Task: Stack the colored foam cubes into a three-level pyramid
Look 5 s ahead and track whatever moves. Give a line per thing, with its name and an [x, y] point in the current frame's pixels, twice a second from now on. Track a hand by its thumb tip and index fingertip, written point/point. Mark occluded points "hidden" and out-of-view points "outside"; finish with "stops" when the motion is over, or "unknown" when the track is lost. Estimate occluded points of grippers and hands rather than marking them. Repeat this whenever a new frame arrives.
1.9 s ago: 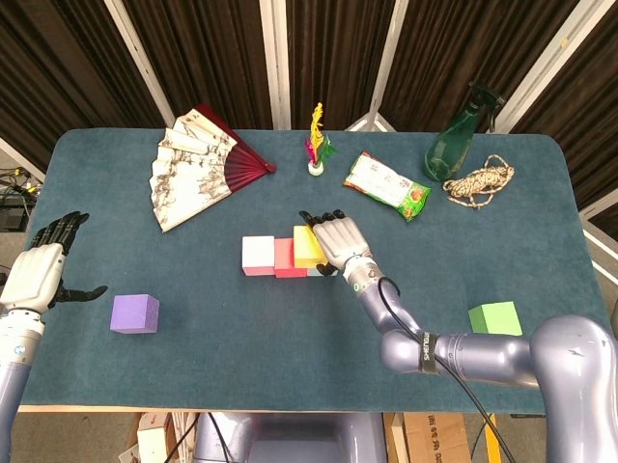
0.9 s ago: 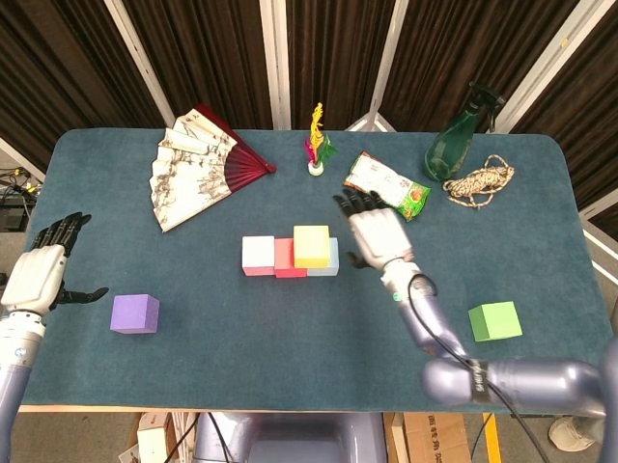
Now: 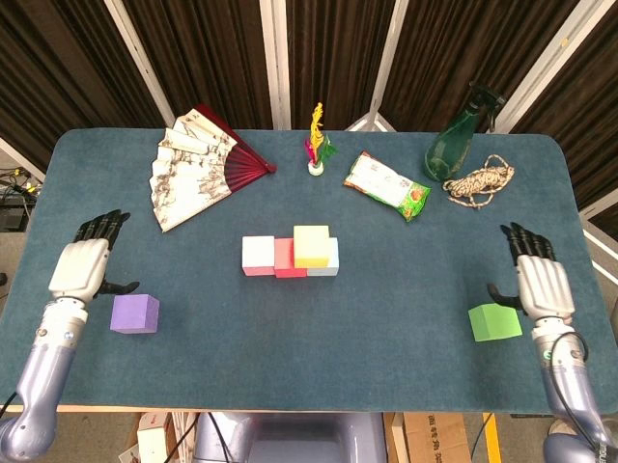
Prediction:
left robot hand: [138, 284]/[129, 214] [186, 271]/[188, 205] [230, 270]/[240, 208] [246, 276]/[257, 216] [257, 281]/[269, 222] [261, 285]/[273, 226] stops
right robot hand: [489, 285]/[501, 226] [498, 282]/[518, 225] [500, 282]/[520, 226] [498, 284]/[518, 228] stops

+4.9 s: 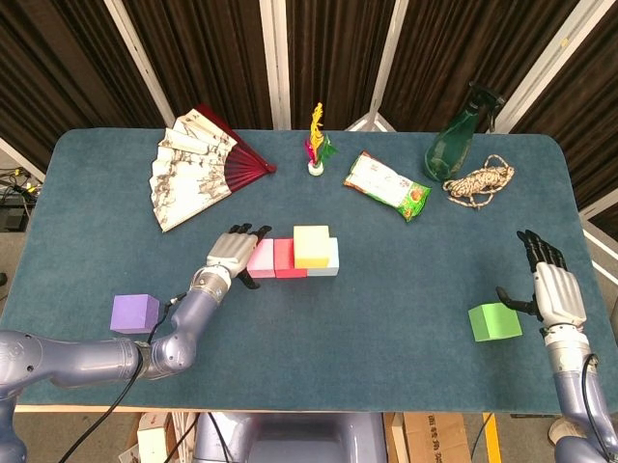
purple foam cube: [135, 314] [135, 314] [135, 314] [135, 314] [135, 314] [135, 314] [135, 314] [135, 314] [141, 309] [174, 278] [226, 245]
left robot hand: [258, 287]/[270, 228] [258, 287]/[270, 229] [258, 286]/[269, 227] [239, 276]/[251, 215] [210, 274]/[218, 209] [162, 292]/[164, 223] [118, 327]/[119, 258] [120, 332]/[122, 267] [140, 326]/[143, 265] [173, 296]/[176, 237] [224, 262]/[231, 201]

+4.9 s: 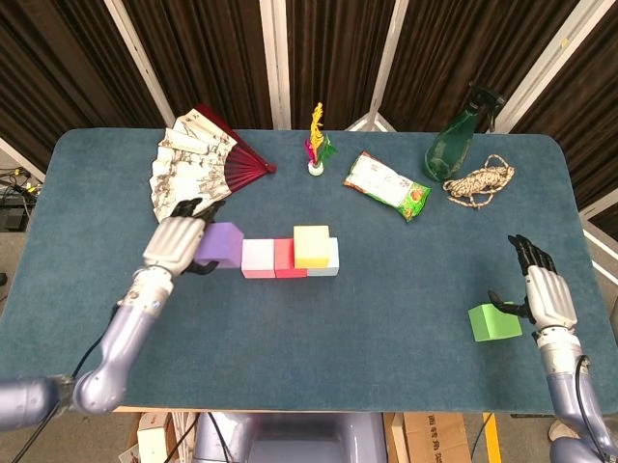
purple foam cube: [219, 245] [251, 243] [265, 244] [268, 246] stops
left robot hand: [217, 262]/[224, 202] [249, 259]/[259, 201] [264, 259]/[275, 202] [268, 262]/[278, 205] [270, 262]/[281, 206] [272, 262]/[283, 206] [274, 263]/[284, 206] [274, 264]/[284, 206] [273, 265]/[283, 208] [271, 268]/[282, 210] [262, 271]/[275, 207]

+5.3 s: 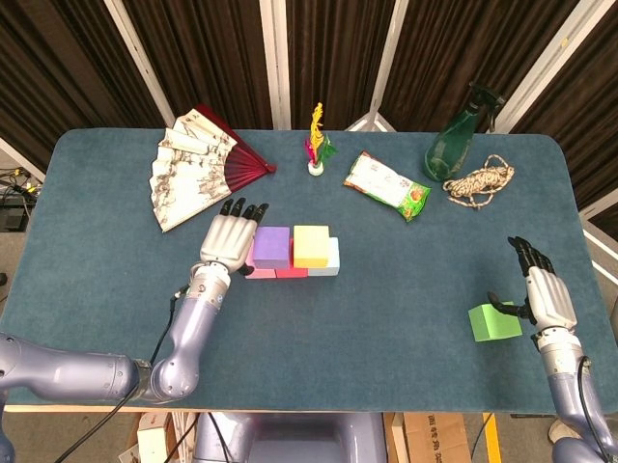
left robot hand: [252, 270]/[267, 205] [241, 262]/[254, 198] [254, 261]/[267, 198] [256, 262]/[268, 200] [244, 257]/[256, 194] [247, 244]/[258, 188] [246, 238]/[255, 182] [255, 237]/[262, 183] [258, 234]/[267, 183] [254, 238]/[262, 186] [234, 242]/[238, 184]

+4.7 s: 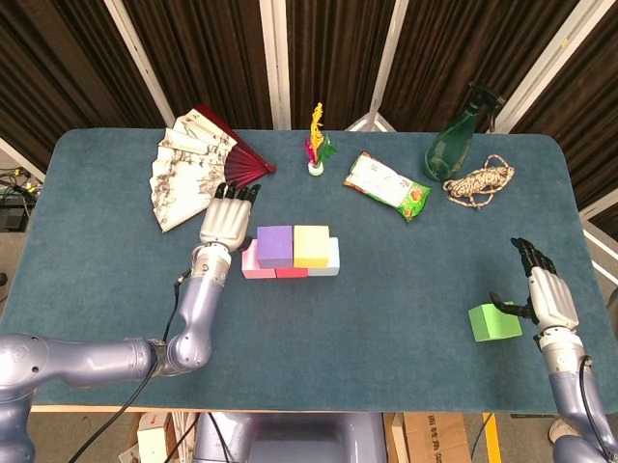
green foam cube: [495, 321] [495, 321] [495, 321] [495, 321] [495, 321] [495, 321] [495, 321] [497, 323] [493, 321] [485, 308] [461, 276]
left robot hand: [251, 237]/[259, 185] [222, 246]/[224, 183] [182, 262]/[175, 191] [142, 281]/[127, 207] [135, 286]/[118, 212] stops
right robot hand: [491, 292]/[511, 239] [488, 295]/[507, 240] [484, 297]/[501, 242] [483, 305]/[497, 249] [482, 321]/[494, 266] [472, 326]/[483, 272] [475, 329]/[488, 277] [483, 334]/[500, 286] [481, 332]/[494, 293] [472, 318]/[480, 287] [452, 289]/[451, 258]

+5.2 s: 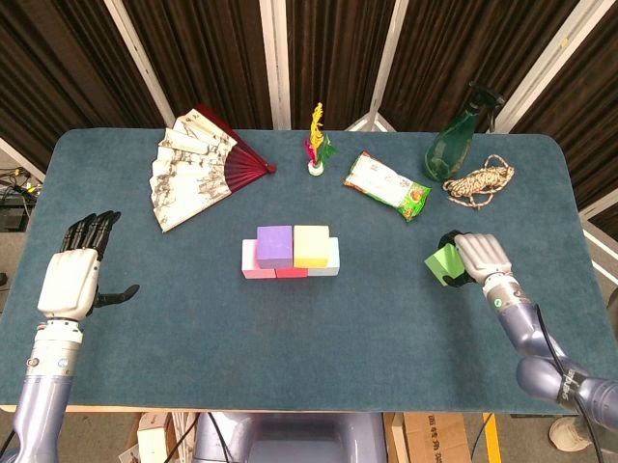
green foam cube: [451, 263] [440, 273] [434, 270] [430, 269] [429, 268] [426, 266] stops
right robot hand: [444, 278]/[439, 246] [436, 287]/[426, 256] [433, 286]/[418, 255] [432, 289]/[410, 259] [433, 290]/[404, 260] [435, 286]/[397, 252] [436, 287]/[402, 248] [427, 290]/[407, 242] [432, 290]/[416, 238] [426, 282]/[413, 232] [424, 279]/[414, 227]

